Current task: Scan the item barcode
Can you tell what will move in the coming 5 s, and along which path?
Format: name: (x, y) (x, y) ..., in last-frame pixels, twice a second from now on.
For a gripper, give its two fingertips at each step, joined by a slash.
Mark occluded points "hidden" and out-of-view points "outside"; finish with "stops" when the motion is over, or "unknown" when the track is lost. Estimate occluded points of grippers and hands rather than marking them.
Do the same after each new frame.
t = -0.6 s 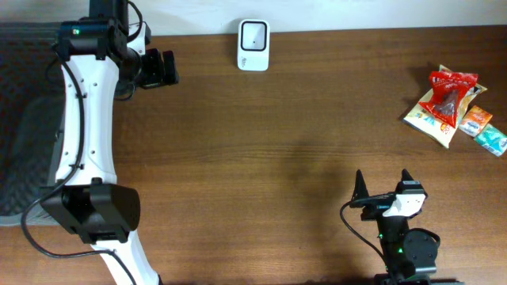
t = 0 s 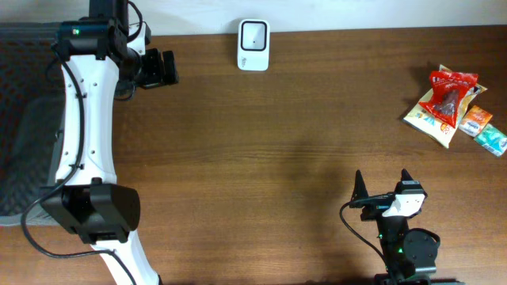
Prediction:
left gripper: (170, 54)/(176, 82) (171, 86)/(197, 119) (156, 140)/(200, 167) (128, 177)/(177, 183) (119, 180)/(167, 177) (117, 182)/(164, 176) stops

